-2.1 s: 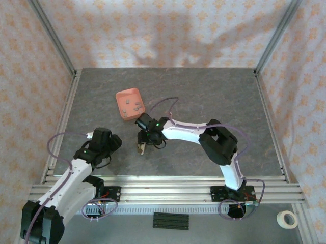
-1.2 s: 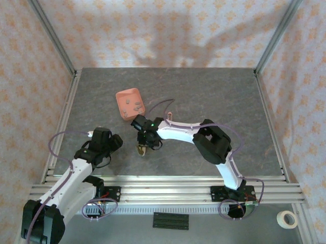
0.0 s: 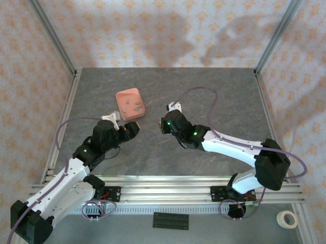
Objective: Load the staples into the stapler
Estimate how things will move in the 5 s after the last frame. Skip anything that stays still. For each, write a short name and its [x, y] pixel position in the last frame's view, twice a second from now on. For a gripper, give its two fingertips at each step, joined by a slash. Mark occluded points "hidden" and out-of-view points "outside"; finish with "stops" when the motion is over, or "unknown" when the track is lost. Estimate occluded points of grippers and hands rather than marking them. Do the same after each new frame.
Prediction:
robot's left gripper: [130, 129]/[138, 125] [142, 125]/[148, 122] [147, 127]/[153, 124] [149, 124]/[155, 122] [149, 123]/[154, 121] [149, 130]/[154, 128] [145, 128]/[152, 128] [150, 121]/[159, 127] [157, 123]/[165, 130] [160, 121]/[166, 127] [162, 121]/[167, 126]
robot's right gripper: [164, 119]/[166, 118] [166, 116]/[168, 115] [162, 116]/[164, 115] [160, 116]/[161, 116] [161, 116]/[162, 115] [164, 111]/[166, 110] [165, 107]/[166, 107] [168, 108]/[169, 107] [167, 108]/[169, 108] stops

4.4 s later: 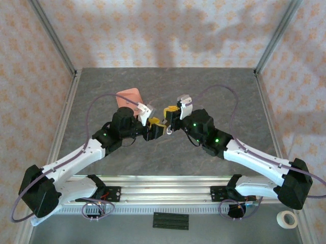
beige stapler: [165, 122] [164, 122] [164, 121] [165, 117] [166, 114] hidden hidden hidden hidden hidden hidden
robot's left gripper: [160, 121]/[166, 127] [162, 121]/[167, 126] [163, 120]/[168, 125] [165, 121]/[168, 123] [165, 118]/[168, 120] [177, 118]/[180, 119] [181, 123]/[184, 123] [180, 124]/[184, 124] [179, 126]/[183, 126] [178, 124]/[186, 124] [175, 118]/[185, 118]
robot's right gripper: [166, 109]/[168, 108] [165, 110]/[167, 109] [165, 110]/[167, 109] [165, 109]/[167, 108] [170, 108]/[180, 105] [196, 109]/[207, 111] [202, 115]/[213, 118] [204, 117]/[216, 120] stops

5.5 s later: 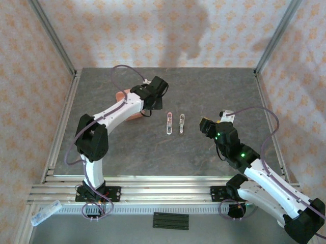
pink plastic tray: [130, 104] [130, 104] [131, 107] [133, 109] [135, 114] [141, 129] [143, 132] stops
robot's left gripper: [146, 104]/[157, 103] [141, 110]/[151, 111] [139, 107]/[148, 109] [140, 114]/[149, 115] [146, 124]/[155, 126] [151, 140]/[160, 141] [151, 135]/[161, 136] [125, 133]/[135, 130] [113, 137]/[123, 132] [109, 140]/[118, 134] [109, 140]/[118, 134]
robot's right gripper: [205, 119]/[217, 121] [203, 120]/[215, 122] [201, 121]/[213, 123] [200, 121]/[212, 123] [199, 121]/[211, 123] [197, 123]/[209, 125] [190, 121]/[201, 123] [165, 121]/[176, 121] [141, 122]/[151, 121] [137, 127]/[145, 126] [139, 126]/[145, 126]

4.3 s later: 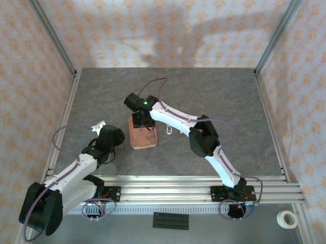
robot's left gripper: [109, 138]/[119, 132] [109, 139]/[118, 134] [109, 140]/[118, 134] [108, 139]/[118, 133] [114, 134]/[123, 130] [126, 127]/[136, 126] [129, 125]/[139, 125] stops
robot's right gripper: [138, 125]/[146, 125] [139, 127]/[145, 127] [139, 127]/[144, 127] [141, 127]/[143, 126] [144, 122]/[145, 122] [162, 117]/[164, 117] [169, 121]/[170, 121] [170, 124]/[172, 124] [169, 123]/[170, 123] [169, 125]/[171, 125] [170, 126]/[171, 126]

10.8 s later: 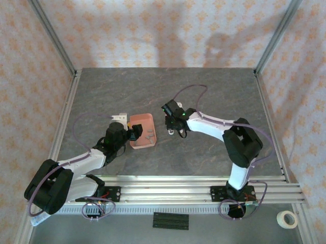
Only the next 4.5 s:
robot's left gripper: [130, 124]/[140, 125] [130, 124]/[140, 125] [130, 125]/[140, 125] [130, 124]/[140, 124] [133, 122]/[143, 123] [135, 117]/[145, 119] [141, 109]/[150, 112] [144, 109]/[154, 113] [146, 109]/[156, 113] [147, 109]/[157, 113]

